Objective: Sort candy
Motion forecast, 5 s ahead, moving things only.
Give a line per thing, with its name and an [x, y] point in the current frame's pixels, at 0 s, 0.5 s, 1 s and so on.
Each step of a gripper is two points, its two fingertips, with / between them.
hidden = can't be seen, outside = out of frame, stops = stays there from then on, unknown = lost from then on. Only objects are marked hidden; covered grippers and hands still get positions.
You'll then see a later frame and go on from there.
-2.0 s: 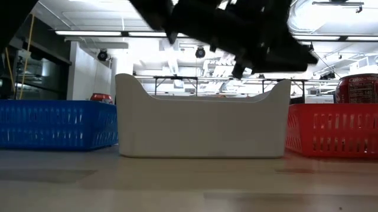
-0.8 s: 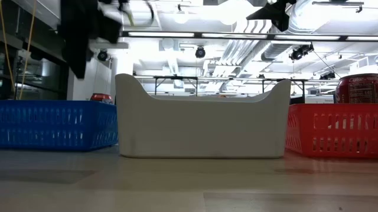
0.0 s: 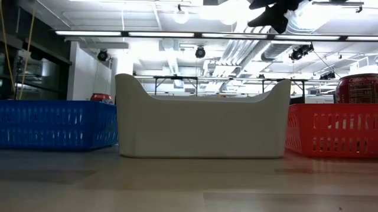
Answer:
red candy packet: hidden hidden [27, 19] [192, 74] hidden hidden hidden hidden hidden hidden hidden
robot's left gripper: outside outside [35, 4]/[35, 4] [196, 50]/[196, 50] [195, 46]/[199, 37] outside outside outside outside outside outside
robot's right gripper: [249, 10]/[249, 25] [255, 17]/[253, 31] [256, 14]/[254, 29] [257, 7]/[254, 23] outside/[261, 15] outside outside outside outside outside [219, 50]/[219, 50]

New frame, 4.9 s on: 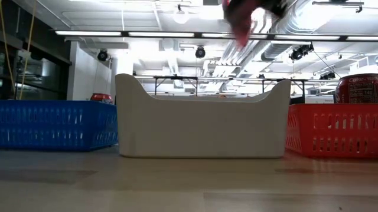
red candy packet: [239, 18] [223, 82] hidden hidden hidden hidden hidden hidden hidden hidden hidden
robot's left gripper: outside outside outside [160, 1]/outside [172, 19]/[179, 11] [165, 21]/[171, 13] [153, 9]/[159, 2] outside [162, 4]/outside [168, 4]/outside outside
robot's right gripper: [232, 17]/[232, 17] [216, 81]/[218, 83] [225, 28]/[236, 47] [278, 102]/[292, 101] [305, 121]/[323, 118] [316, 133]/[335, 131] [317, 141]/[322, 141] [292, 113]/[293, 113] [251, 63]/[251, 63] outside outside

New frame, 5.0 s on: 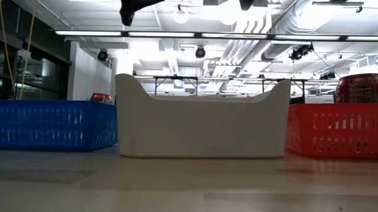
red candy packet: hidden hidden hidden hidden hidden [234, 11] [219, 55] [215, 60] hidden hidden hidden
robot's left gripper: outside outside outside outside outside outside [154, 4]/outside [153, 5]/outside [152, 10]/outside [148, 8]/outside outside
robot's right gripper: outside outside outside outside outside [235, 16]/[235, 17] [208, 72]/[208, 77] [214, 52]/[213, 77] [227, 27]/[211, 39] [219, 32]/[216, 36] [242, 53]/[239, 53]

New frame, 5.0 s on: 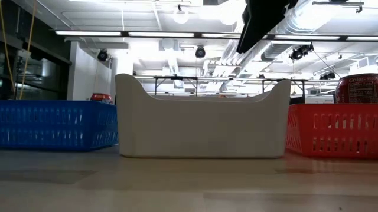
red candy packet: hidden hidden hidden hidden hidden hidden [106, 0] [130, 0] [168, 0] [178, 8] [178, 31]
robot's left gripper: outside outside outside outside outside outside outside outside outside [178, 3]/[178, 3] [180, 10]/[180, 10]
robot's right gripper: [242, 53]/[239, 53] [245, 53]/[239, 54] [245, 53]/[238, 54] [241, 50]/[235, 52] [241, 50]/[235, 52] [241, 50]/[235, 52] [256, 39]/[244, 46] [257, 12]/[250, 26] outside/[235, 13] [200, 4]/[204, 25] outside/[212, 24]

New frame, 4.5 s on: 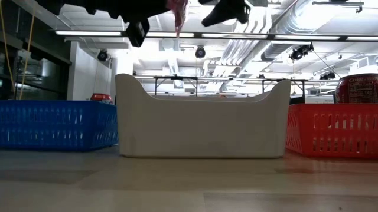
red candy packet: [178, 8] [178, 31] [177, 54] hidden hidden hidden hidden hidden hidden hidden hidden
robot's left gripper: [178, 3]/[178, 3] [180, 10]/[180, 10] [180, 19]/[180, 19] [183, 22]/[182, 11] outside [153, 2]/outside [153, 3]/outside [153, 3]/outside [153, 4]/outside [153, 4]/outside outside
robot's right gripper: [200, 4]/[204, 25] outside/[212, 24] outside/[207, 16] outside/[208, 13] outside/[241, 11] outside outside outside outside outside [215, 15]/[215, 15]

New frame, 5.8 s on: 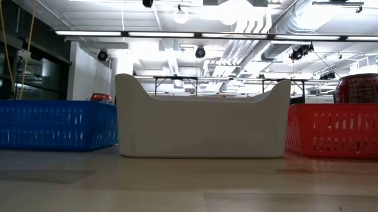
blue and white snack packet: hidden hidden hidden [92, 42] [62, 78] [64, 94] hidden hidden hidden hidden hidden
robot's left gripper: outside outside outside [98, 45]/[98, 44] [76, 94]/[76, 92] [82, 74]/[82, 57] [104, 18]/outside [108, 20]/[110, 2] [122, 19]/[124, 5] [135, 43]/[138, 28] [135, 48]/[140, 34]
robot's right gripper: outside outside outside/[213, 3] [248, 33]/[251, 35] [252, 42]/[255, 43] [256, 42]/[258, 45] [289, 59]/[296, 59] [289, 70]/[308, 74] [258, 77]/[276, 83] [263, 86]/[281, 90] [268, 127]/[283, 126]

